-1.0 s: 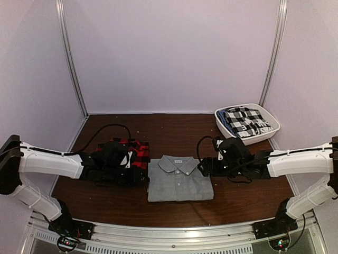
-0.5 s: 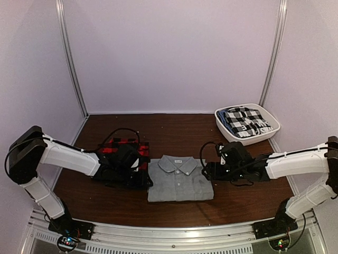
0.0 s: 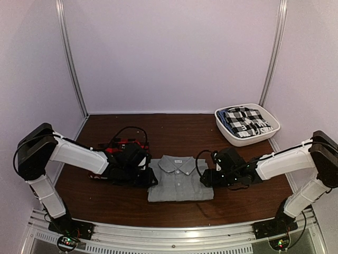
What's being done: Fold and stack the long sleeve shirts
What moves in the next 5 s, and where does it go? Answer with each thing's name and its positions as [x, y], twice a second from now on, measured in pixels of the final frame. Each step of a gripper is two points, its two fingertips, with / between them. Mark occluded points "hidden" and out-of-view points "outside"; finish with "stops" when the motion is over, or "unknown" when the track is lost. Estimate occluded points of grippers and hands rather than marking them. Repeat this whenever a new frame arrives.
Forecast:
grey collared shirt: [180, 179] [176, 172] [172, 166] [160, 155] [126, 150] [117, 154] [118, 156] stops
robot's left gripper: [153, 184]/[158, 183] [158, 182]/[158, 182] [161, 171]/[161, 171] [140, 151]/[141, 151] [108, 146]/[109, 146] [100, 151]/[101, 151] [97, 159]/[101, 158] [89, 161]/[94, 158] [85, 158]/[90, 156] [107, 138]/[113, 137] [144, 141]/[153, 141]
robot's right gripper: [200, 180]/[213, 180] [199, 180]/[201, 180] [197, 169]/[197, 169] [177, 151]/[177, 151] [143, 147]/[144, 147] [133, 151]/[133, 151] [142, 162]/[146, 163] [143, 154]/[149, 155] [134, 169]/[137, 169] [142, 170]/[150, 169] [178, 131]/[195, 136]

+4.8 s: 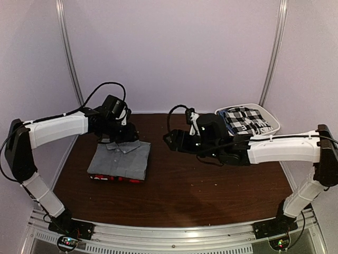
grey collared shirt: [119, 158] [119, 158] [118, 158] [110, 161] [96, 167] [89, 169] stops
red and black plaid shirt: [119, 160] [119, 160] [119, 160] [111, 164] [96, 169] [90, 171] stops
robot's left gripper: [130, 139]/[138, 138] [153, 145]/[162, 144] [152, 152]/[160, 151] [142, 153]/[150, 152] [121, 160]/[130, 159] [117, 160]/[125, 159] [123, 149]/[135, 148] [136, 133]/[150, 133] [133, 125]/[150, 125] stops
robot's right gripper: [163, 138]/[178, 141] [188, 129]/[206, 135] [193, 133]/[212, 139] [195, 137]/[214, 142] [195, 137]/[214, 143] [196, 137]/[214, 143] [198, 138]/[217, 144] [209, 131]/[227, 138] [213, 128]/[232, 135] [212, 129]/[232, 136] [212, 126]/[232, 133]

